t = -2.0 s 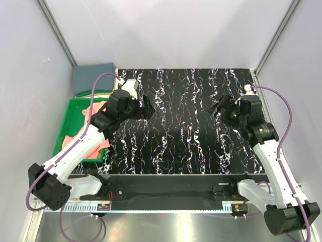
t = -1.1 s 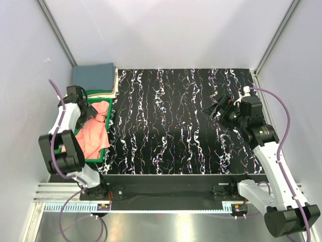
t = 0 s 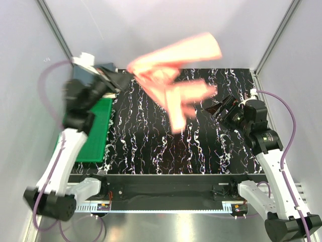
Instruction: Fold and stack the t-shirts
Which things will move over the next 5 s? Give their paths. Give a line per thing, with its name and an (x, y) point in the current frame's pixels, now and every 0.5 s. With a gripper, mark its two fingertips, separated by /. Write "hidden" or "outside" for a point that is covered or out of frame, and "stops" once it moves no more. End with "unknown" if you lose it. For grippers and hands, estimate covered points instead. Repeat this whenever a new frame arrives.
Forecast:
salmon pink t-shirt: (176, 76) (194, 132) (194, 132) (194, 132) (195, 131) (195, 131) (195, 131) (195, 131) (188, 122) (185, 107) (184, 124)
robot's left gripper: (134, 75)/(135, 74) (154, 136)/(163, 134) (148, 150)/(157, 150) (151, 159)/(157, 159) (154, 158)/(154, 158) (153, 157)/(153, 157) (154, 155)/(154, 155) (154, 153)/(154, 153) (133, 76)/(133, 76) (134, 128)/(134, 128) (123, 106)/(123, 106)
robot's right gripper: (206, 110)/(217, 119) (206, 124)/(216, 135) (196, 136)/(205, 141) (186, 136)/(196, 138) (183, 139)/(194, 139) (185, 136)/(194, 135) (182, 136)/(188, 135) (188, 133)/(188, 133) (244, 59)/(244, 59) (244, 109)/(244, 109) (257, 98)/(257, 98)

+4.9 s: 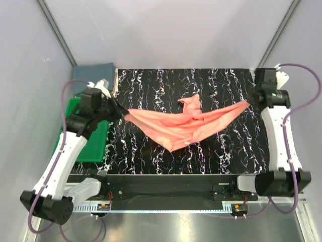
salmon pink t-shirt: (183, 124) (190, 127) (190, 126) (202, 104) (200, 114) (200, 114) (200, 114) (199, 115) (189, 113) (179, 114) (176, 116)
robot's left gripper: (128, 112)/(128, 112) (115, 99)/(115, 99) (138, 96)/(138, 96) (154, 72)/(154, 72) (154, 94)/(161, 91) (184, 135)/(191, 134) (189, 132)/(196, 130) (192, 131)/(192, 131) (168, 115)/(168, 115) (156, 118)/(156, 118) (155, 116)/(155, 116)
robot's right gripper: (253, 101)/(253, 101) (275, 89)/(275, 89) (241, 94)/(241, 94) (236, 108)/(237, 110) (230, 111)/(236, 118) (226, 116)/(231, 122) (225, 120)/(230, 127) (225, 119)/(230, 126) (219, 126)/(223, 132) (207, 131)/(211, 138) (205, 133)/(209, 139)

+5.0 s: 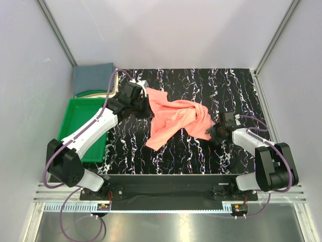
salmon pink t-shirt: (176, 116) (184, 120) (174, 118) (169, 119) (170, 120) (180, 118) (183, 117) (182, 118) (179, 122) stops
robot's left gripper: (154, 116)/(154, 116) (160, 121)/(160, 121) (139, 108)/(139, 108) (145, 103)/(145, 103) (142, 103)/(142, 103) (135, 101)/(135, 101) (129, 101)/(129, 101) (128, 108)/(128, 108) (136, 115)/(136, 115) stops
robot's right gripper: (207, 133)/(210, 139) (228, 133)/(228, 133) (229, 125)/(230, 127) (206, 131)/(210, 135) (211, 132)/(211, 132) (238, 110)/(238, 110) (248, 104)/(248, 104) (244, 104)/(244, 104) (235, 107)/(238, 112) (219, 135)/(222, 142) (219, 134)/(221, 139)

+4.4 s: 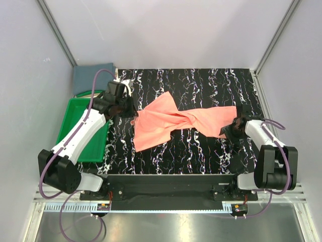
salmon pink t-shirt: (179, 122) (179, 122) (179, 122) (190, 121) (185, 119) (185, 118) (185, 118) (180, 113) (175, 107) (170, 119) (180, 126)
robot's left gripper: (138, 115)/(138, 115) (137, 114)/(137, 114) (135, 115)/(135, 115) (134, 114)/(134, 114) (133, 115)/(133, 115) (133, 115)/(133, 115) (133, 115)/(133, 115) (128, 111)/(128, 111) (127, 87)/(127, 87) (124, 87)/(124, 87) (137, 93)/(144, 91)
robot's right gripper: (220, 135)/(223, 142) (218, 134)/(221, 140) (228, 127)/(228, 127) (234, 90)/(234, 90) (229, 90)/(232, 94) (234, 113)/(237, 118) (232, 117)/(234, 121) (246, 115)/(246, 115) (260, 106)/(260, 106) (268, 103)/(268, 103) (253, 113)/(253, 113)

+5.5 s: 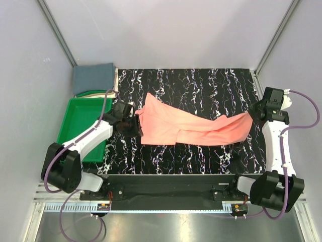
salmon pink t-shirt: (183, 127) (183, 127) (183, 127) (185, 125) (161, 114) (181, 144) (175, 97) (172, 57) (178, 103) (188, 118) (190, 116)
robot's left gripper: (137, 135)/(142, 134) (139, 137)/(145, 136) (142, 142)/(144, 141) (144, 126)/(144, 126) (98, 89)/(98, 89) (104, 94)/(104, 94) (122, 39)/(122, 39) (105, 49)/(105, 49) (129, 128)/(129, 128) (133, 139)/(133, 139) (136, 118)/(136, 118)
robot's right gripper: (249, 111)/(249, 111) (246, 111)/(246, 111) (246, 111)/(246, 111) (247, 111)/(247, 111) (266, 93)/(266, 93) (262, 102)/(262, 102) (256, 51)/(256, 51) (264, 60)/(264, 60) (248, 121)/(248, 121) (248, 136)/(248, 136) (249, 134)/(249, 134)

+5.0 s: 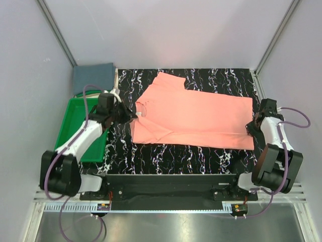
robot's left gripper: (137, 117)/(137, 117) (140, 106)/(140, 106) (141, 102)/(141, 102) (140, 105)/(140, 105) (140, 105)/(140, 105) (140, 102)/(140, 102) (143, 98)/(143, 98) (147, 93)/(147, 93) (141, 96)/(147, 94) (135, 121)/(139, 120) (131, 127)/(134, 126)
robot's right gripper: (249, 134)/(249, 134) (251, 136)/(251, 136) (251, 136)/(251, 136) (250, 135)/(250, 135) (249, 132)/(250, 134) (250, 127)/(252, 131) (243, 134)/(244, 135) (244, 134)/(244, 135) (240, 124)/(242, 126) (214, 124)/(215, 125) (227, 135)/(228, 136)

